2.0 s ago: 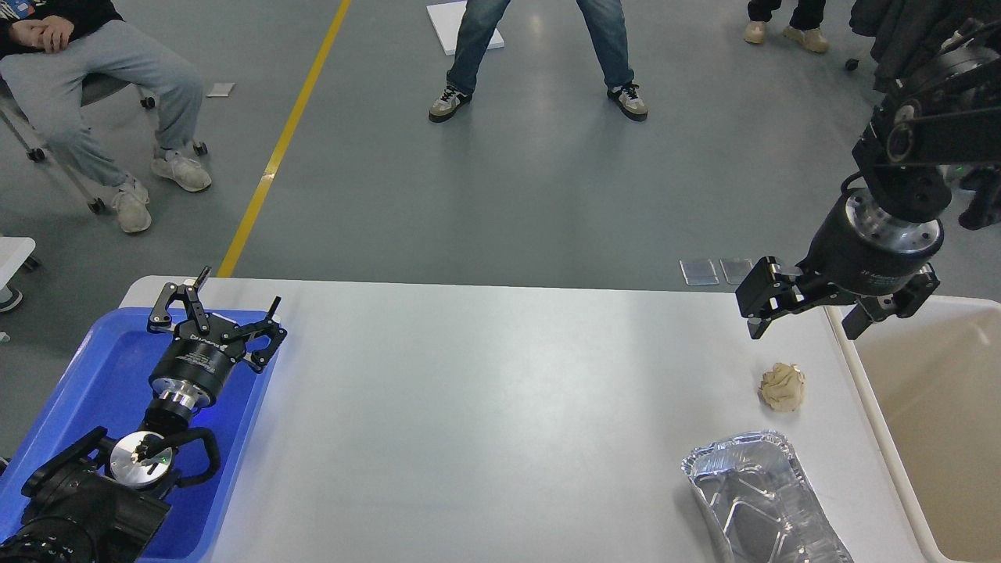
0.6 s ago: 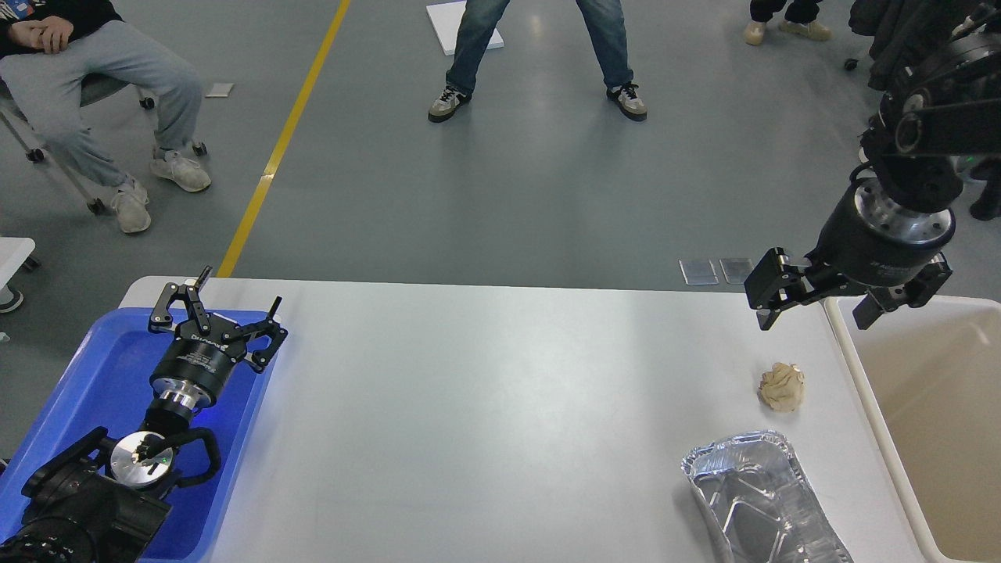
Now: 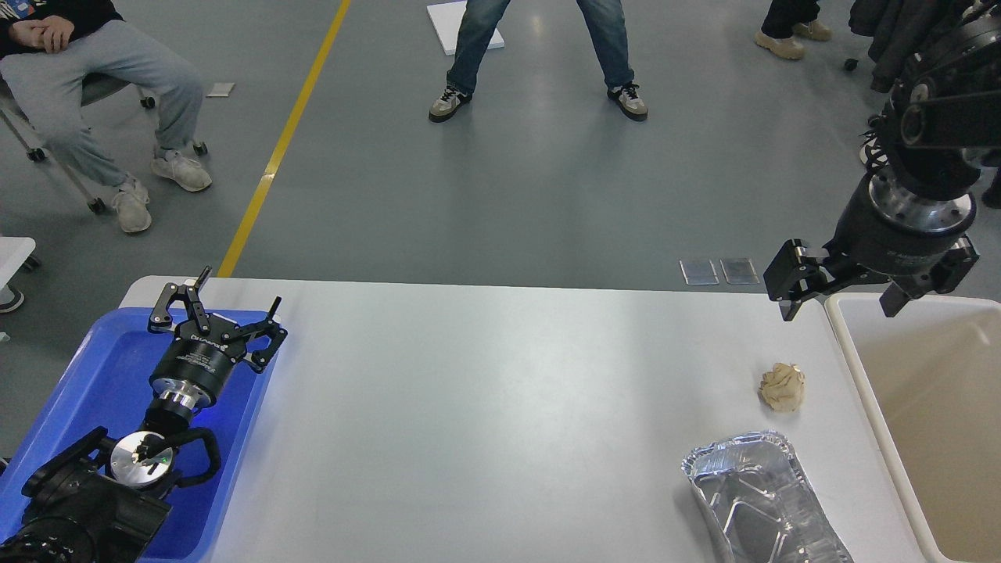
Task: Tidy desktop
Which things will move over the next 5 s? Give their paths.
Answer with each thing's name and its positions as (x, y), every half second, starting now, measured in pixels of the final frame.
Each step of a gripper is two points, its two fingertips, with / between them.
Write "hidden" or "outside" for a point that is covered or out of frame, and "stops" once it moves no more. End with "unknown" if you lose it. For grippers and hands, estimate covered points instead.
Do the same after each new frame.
robot's right gripper: (773, 299)/(862, 298) (792, 323)/(884, 323) (775, 352)/(863, 358) (802, 377)/(886, 396) (825, 381)/(900, 391) (803, 441)/(871, 443) (769, 441)/(835, 454) (746, 434)/(806, 459) (771, 463)/(832, 473) (767, 476)/(822, 481) (784, 489)/(795, 490)

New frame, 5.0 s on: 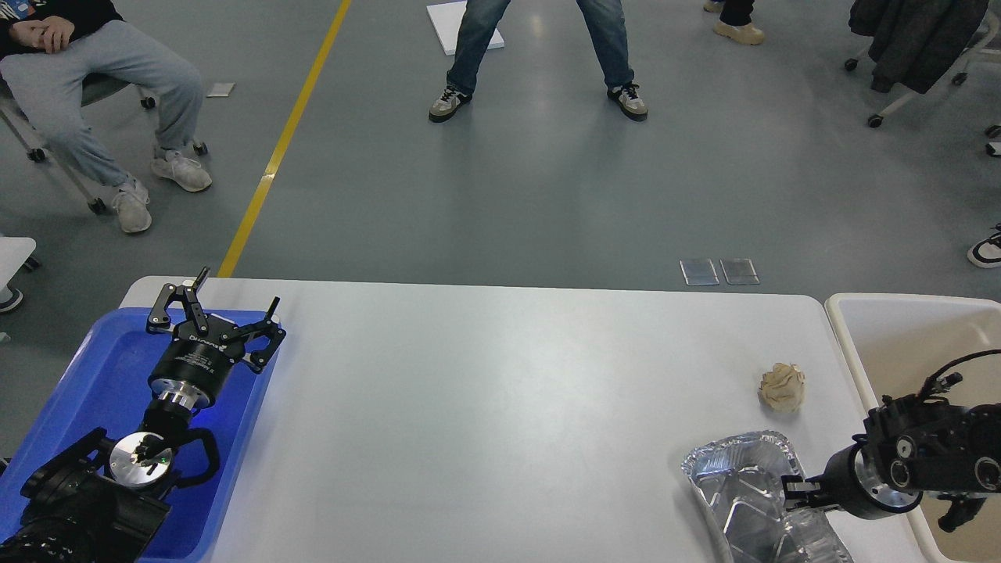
aluminium foil tray: (768, 510) (766, 501) (768, 485) (772, 424) (780, 351) (790, 315) (799, 303) (829, 279) (915, 271) (934, 298) (948, 334)
robot's right gripper: (783, 489)/(796, 490) (792, 494)/(792, 494) (793, 469)/(793, 469) (792, 404)/(792, 404) (799, 324)/(799, 324) (811, 269)/(811, 269) (811, 284)/(811, 284) (842, 284)/(842, 284) (942, 292)/(942, 292) (958, 336)/(958, 336) (984, 375)/(984, 375)

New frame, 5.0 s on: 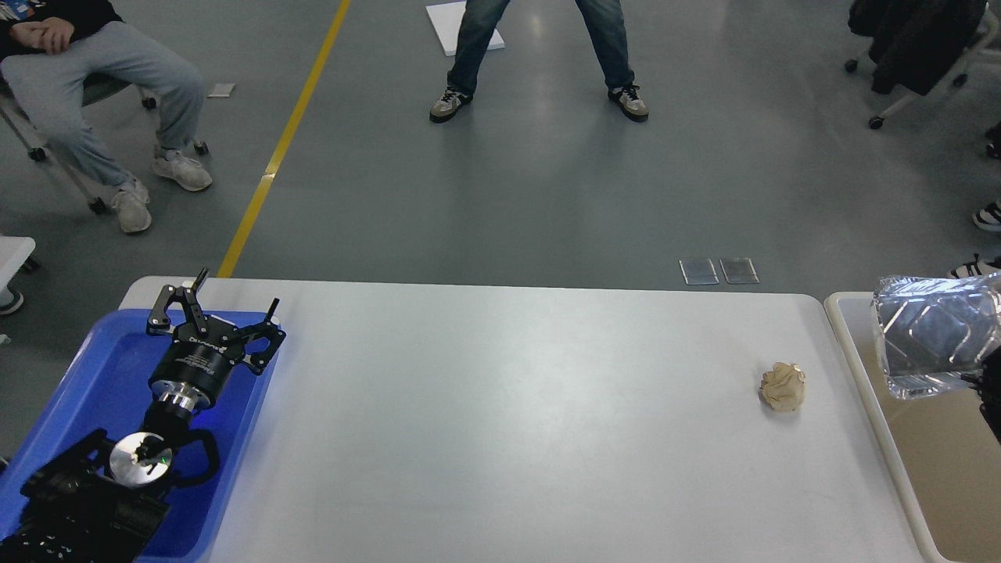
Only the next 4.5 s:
aluminium foil tray: (948, 333) (958, 366) (968, 392) (958, 406) hidden hidden hidden hidden hidden hidden
robot's right gripper: (983, 374)/(983, 374) outside outside outside outside outside (986, 338)/outside (895, 293)/(943, 342) (818, 280)/(888, 299) (803, 258)/(885, 266)

